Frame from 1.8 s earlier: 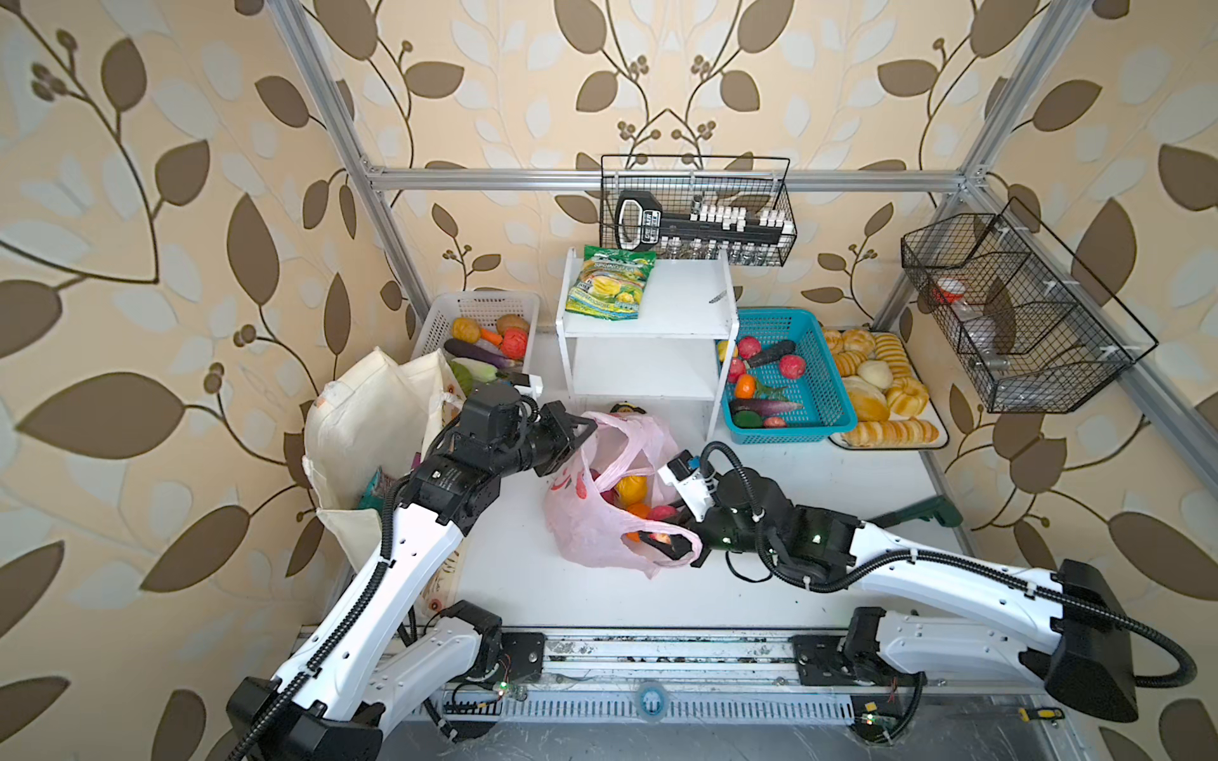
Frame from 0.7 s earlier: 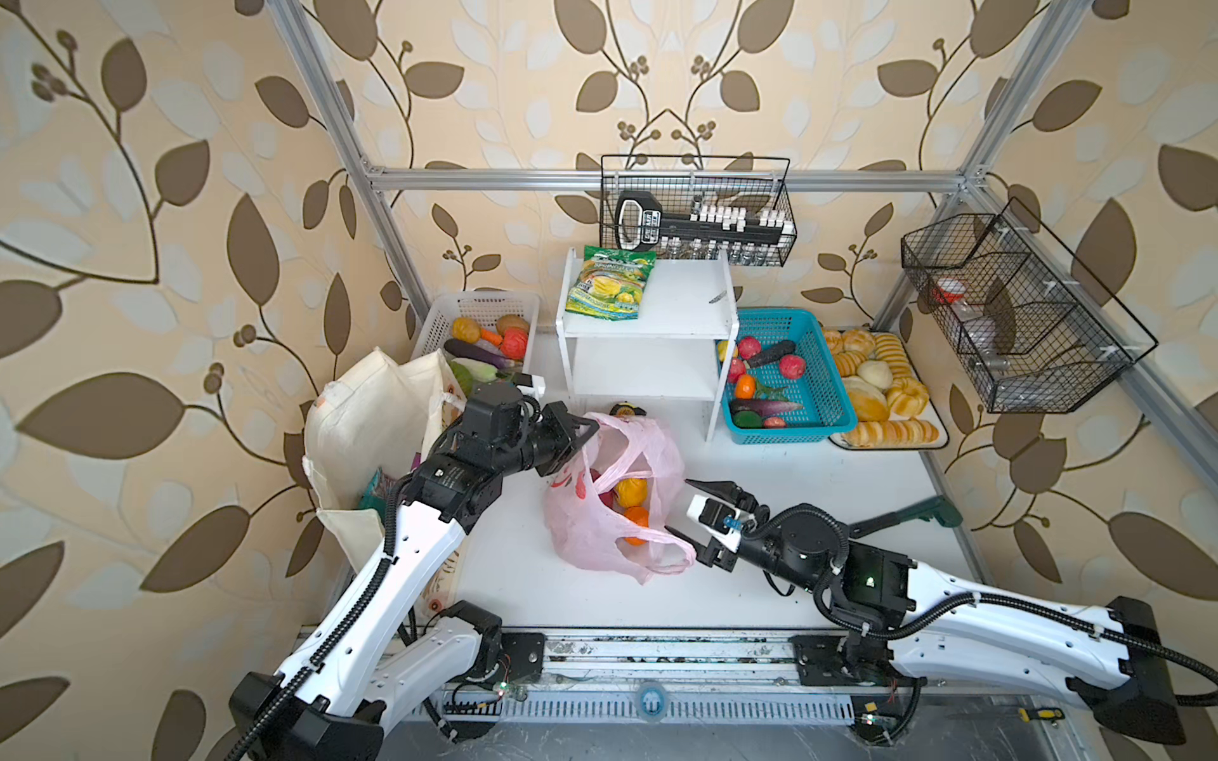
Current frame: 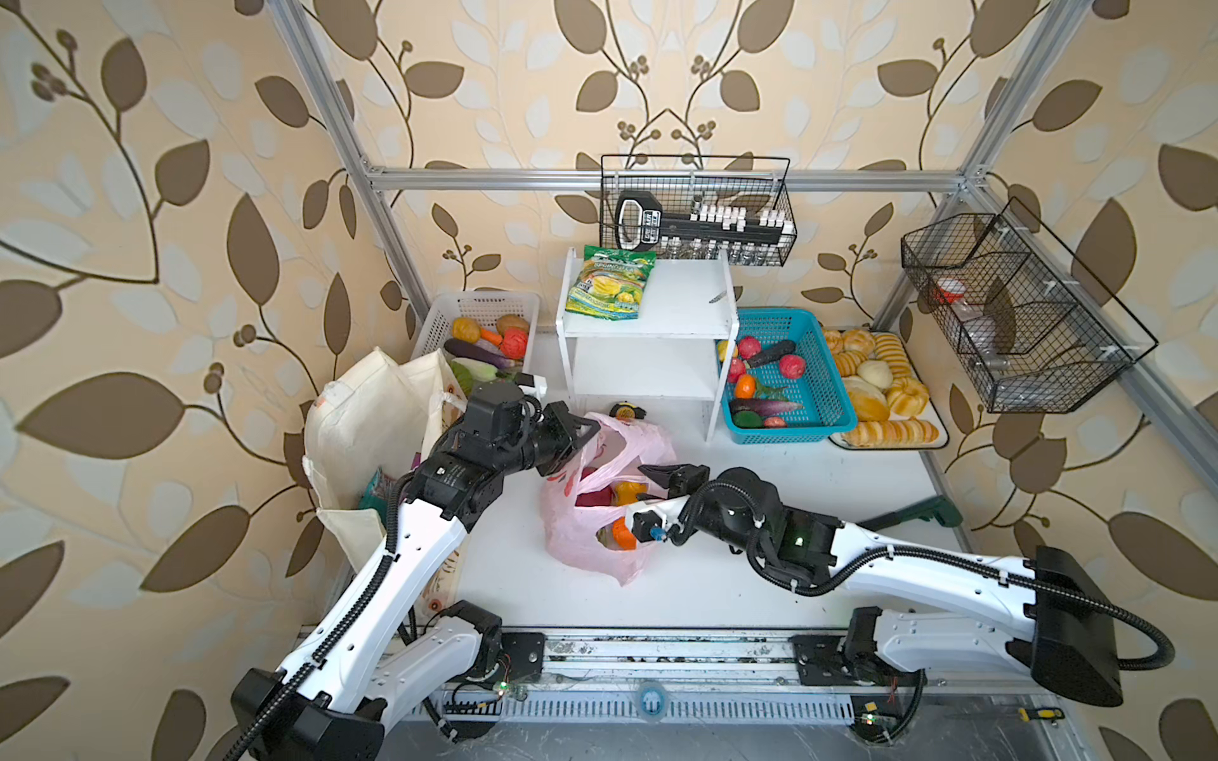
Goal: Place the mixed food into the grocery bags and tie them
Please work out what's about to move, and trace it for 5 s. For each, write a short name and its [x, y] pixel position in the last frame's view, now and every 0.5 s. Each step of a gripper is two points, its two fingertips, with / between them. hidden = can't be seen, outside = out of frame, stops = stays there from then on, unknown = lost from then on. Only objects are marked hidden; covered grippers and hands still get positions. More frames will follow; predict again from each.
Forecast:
pink plastic bag: [607, 497] [609, 493] [613, 495] [647, 498] [647, 501] [644, 501] [638, 493] [620, 483] [618, 483] stops
pink dragon fruit: [596, 500] [598, 493] [598, 497] [634, 502] [634, 503] [633, 503] [631, 499] stops
yellow fruit: [628, 493] [626, 489] [636, 487] [664, 493] [664, 491] [664, 491] hidden hidden hidden hidden hidden
red apple: hidden hidden [569, 535] [611, 535] [609, 537] [606, 538] [598, 532] [580, 510] [578, 511] [579, 510] [586, 521]
robot's left gripper: [597, 426]/[597, 425] [598, 426]/[599, 426] [602, 408]/[623, 389] [596, 394]/[622, 388] [624, 421]/[648, 455] [634, 419]/[649, 442] [650, 407]/[650, 407] [657, 410]/[658, 410] [659, 403]/[659, 403] [660, 396]/[660, 396] [644, 393]/[658, 401]
robot's right gripper: [638, 494]/[641, 468] [648, 465]/[648, 464] [685, 453]/[686, 452] [701, 447]/[702, 447] [701, 444]/[702, 443] [700, 446]/[700, 445] [695, 459]/[707, 445] [660, 462]/[685, 408] [636, 442]/[667, 411] [647, 436]/[664, 421] [660, 428]/[661, 427]

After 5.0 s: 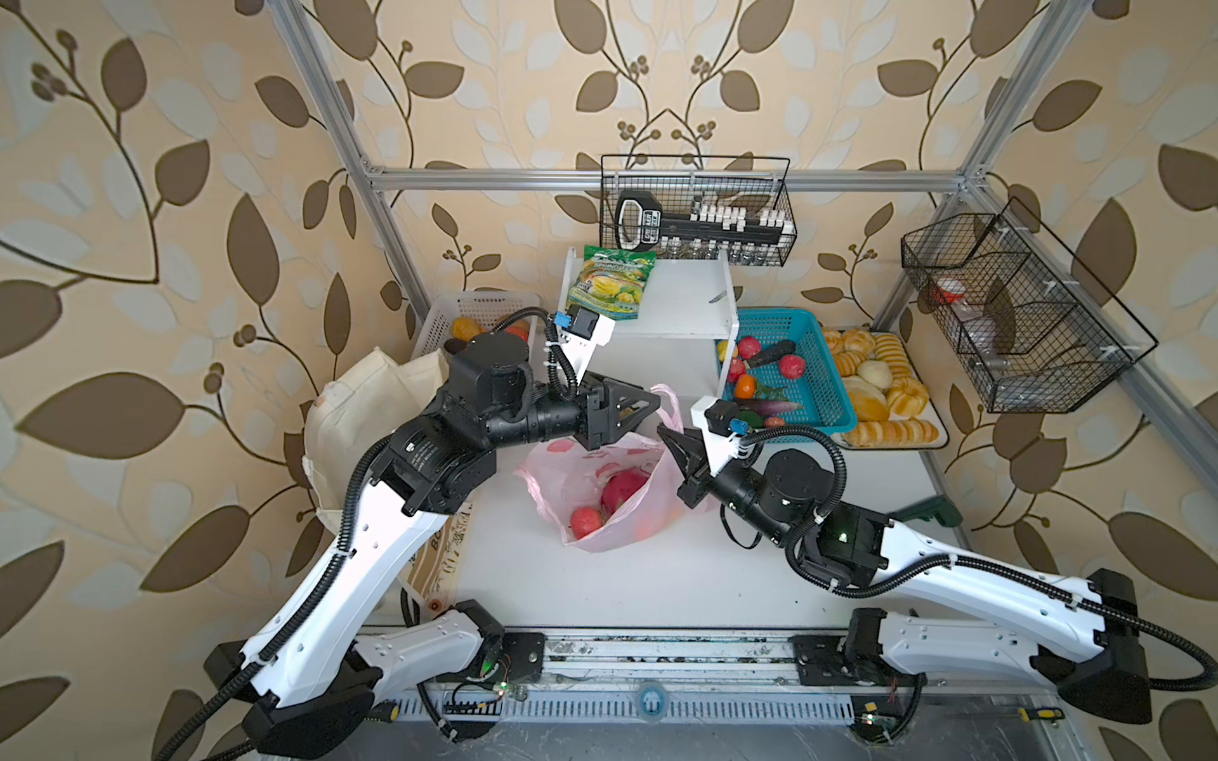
pink plastic bag: [609, 485] [641, 483] [649, 479] [653, 479] [657, 479] [657, 478] [658, 477] [658, 475] [664, 476] [690, 496] [691, 501]
pink dragon fruit: [624, 493] [628, 495] [638, 493] [640, 494] [642, 494] [643, 493] [641, 496] [641, 493] [644, 496] [665, 515] [663, 514]
red apple: [586, 521] [599, 523] [619, 519] [615, 521] [614, 522] [618, 523] [621, 521] [623, 519] [624, 516] hidden hidden
robot's left gripper: [644, 393]/[658, 401] [553, 417]/[590, 427] [570, 484]/[599, 498] [599, 472]/[629, 472] [538, 497]/[587, 491] [599, 491]/[626, 475] [612, 498]/[643, 479] [633, 509]/[666, 498] [640, 436]/[643, 435] [650, 410]/[651, 410] [665, 420]/[666, 420]
robot's right gripper: [660, 428]/[661, 427] [698, 410]/[699, 409] [710, 401]/[711, 401] [707, 403]/[708, 403] [710, 401]/[711, 400] [708, 401]/[709, 401] [709, 399]/[710, 399] [707, 395]/[708, 395] [731, 400]/[732, 400] [752, 418]/[754, 418] [690, 429]/[691, 429]

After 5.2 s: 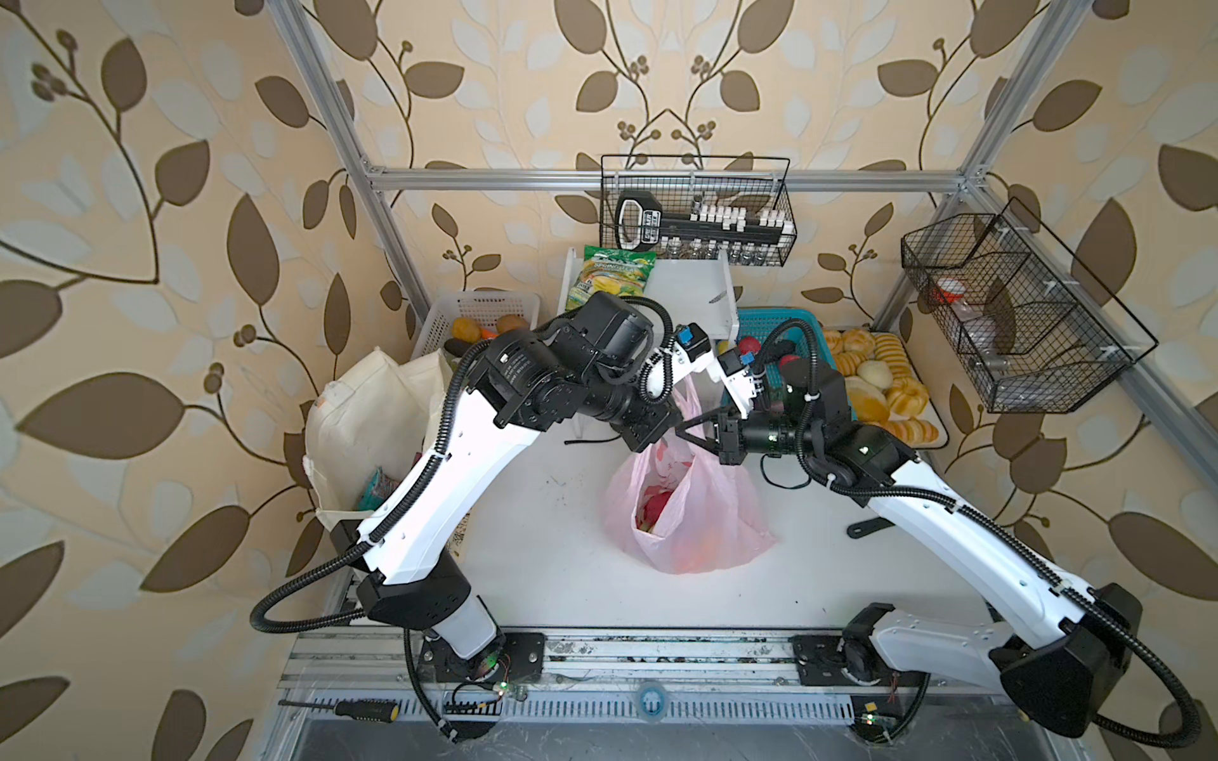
pink plastic bag: [687, 500] [688, 506] [690, 501] [694, 498] [697, 496] [695, 500] [691, 513] [709, 539] [705, 535] [704, 508] [697, 495]
pink dragon fruit: [658, 510] [662, 525] hidden hidden hidden hidden hidden hidden hidden [687, 500] [679, 496]
robot's left gripper: [680, 422]/[681, 422] [712, 439]/[712, 439] [712, 439]/[712, 440] [715, 436]/[715, 436] [715, 436]/[716, 437] [723, 445]/[723, 446] [742, 455]/[742, 456] [742, 453]/[742, 454] [733, 442]/[733, 442] [715, 427]/[716, 428] [691, 423]/[691, 423]
robot's right gripper: [677, 430]/[677, 429] [669, 439]/[670, 436] [683, 456]/[683, 437] [713, 457]/[728, 424] [740, 458]/[761, 425] [723, 437]/[725, 435] [699, 456]/[699, 450] [717, 484]/[709, 455] [714, 464]/[714, 455] [738, 445]/[738, 444] [712, 442]/[712, 442]

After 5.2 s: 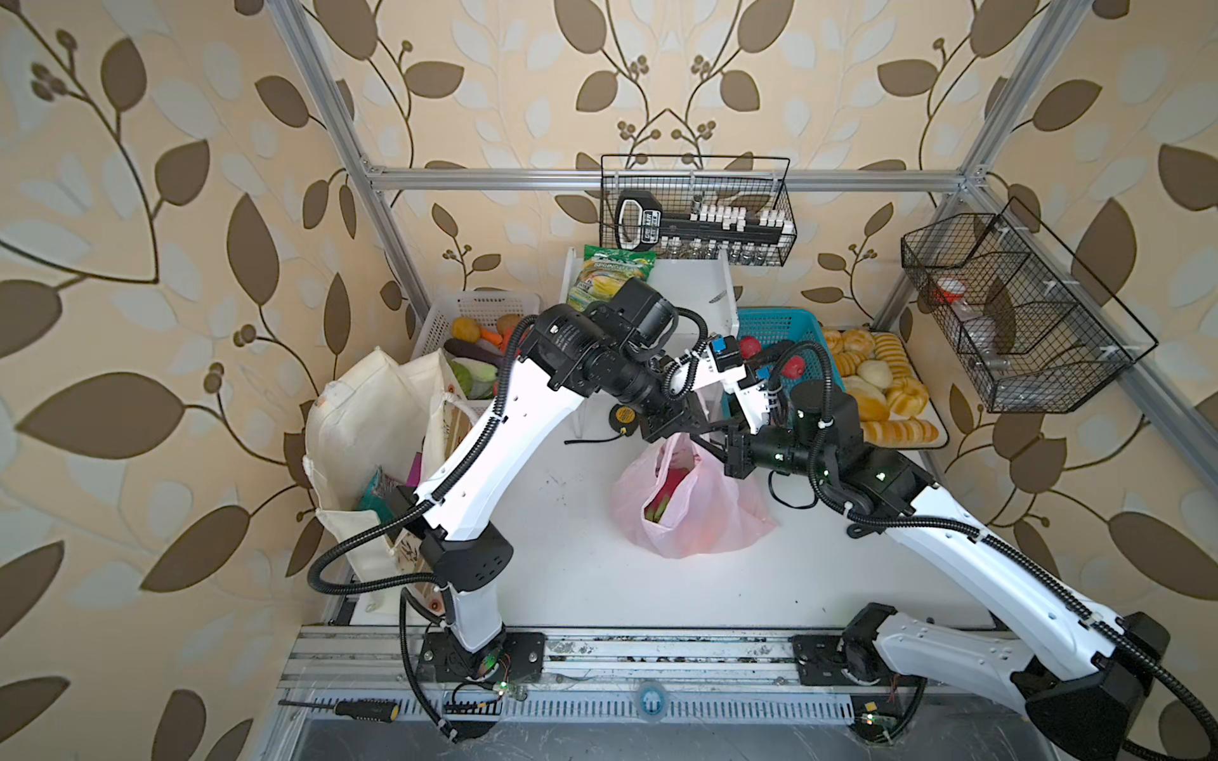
robot's left gripper: [705, 430]/[706, 430] [714, 431]/[714, 432] [718, 433]/[718, 434] [722, 437]/[722, 437] [731, 441]/[731, 442] [733, 444]/[733, 445] [729, 421]/[739, 451] [696, 400]/[719, 443] [696, 394]/[729, 436] [696, 379]/[726, 412] [719, 401]/[719, 401]
robot's right gripper: [692, 433]/[693, 433] [686, 431]/[687, 430] [685, 447]/[690, 432] [684, 462]/[688, 432] [678, 454]/[680, 430] [678, 446]/[678, 440] [680, 444]/[680, 443] stops

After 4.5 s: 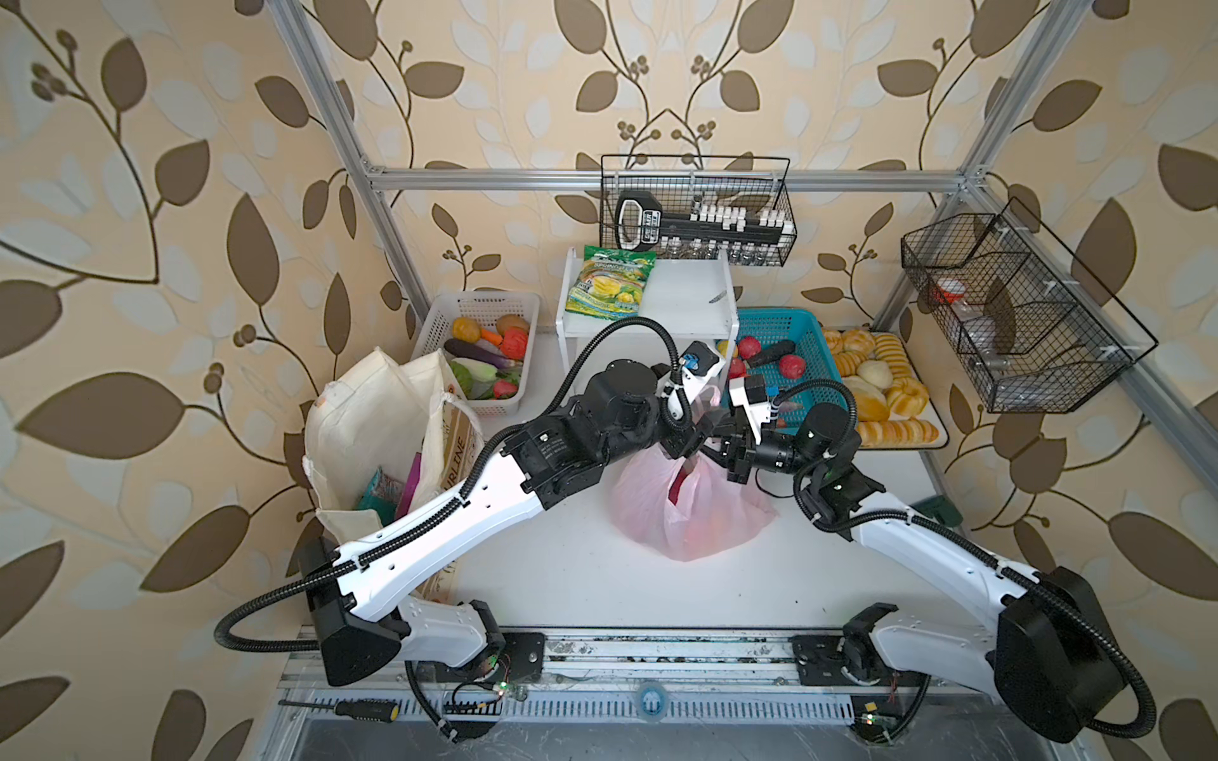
robot's left gripper: [696, 379]/[726, 412] [719, 401]/[719, 401] [746, 425]/[747, 426] [752, 426]/[752, 427] [700, 385]/[736, 422] [670, 378]/[707, 397] [683, 397]/[684, 397] [694, 426]/[694, 426] [708, 463]/[709, 463] stops
robot's right gripper: [683, 435]/[683, 434] [683, 436]/[684, 433] [687, 449]/[688, 434] [692, 443]/[692, 442] [695, 435]/[695, 434] [694, 438]/[694, 437] [696, 434]/[696, 434] [705, 418]/[706, 418] [716, 422]/[720, 425] [724, 438]/[734, 437] [730, 470]/[744, 429]

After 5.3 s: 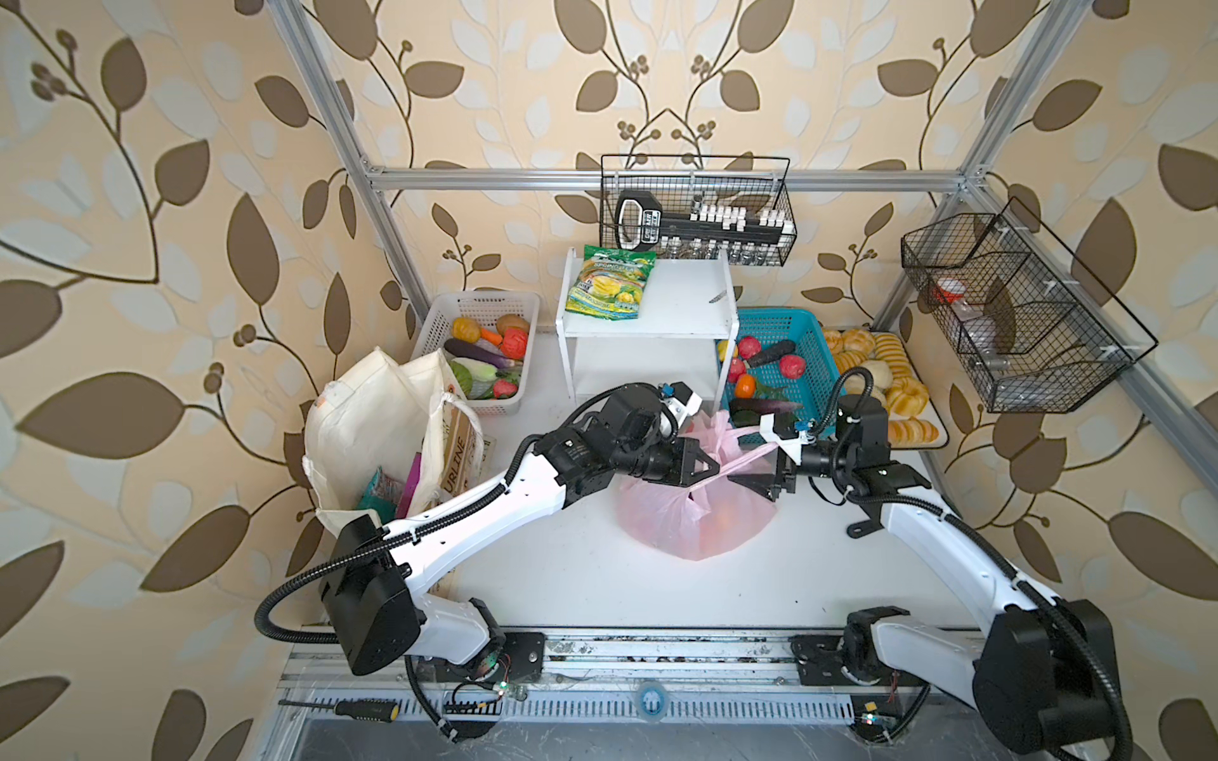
robot's left gripper: [718, 470]/[719, 470] [719, 474]/[719, 474] [718, 473]/[718, 473] [714, 467]/[714, 467] [710, 467]/[710, 467] [709, 469]/[709, 470] [707, 476]/[708, 476] stops
robot's right gripper: [729, 476]/[735, 427] [734, 489]/[718, 431] [751, 499]/[731, 441] [763, 520]/[750, 460] [743, 472]/[762, 422] [718, 493]/[724, 435] [715, 471]/[717, 439] [713, 457]/[714, 444] [715, 431]/[718, 426] [710, 441]/[715, 429] [714, 463]/[716, 426]

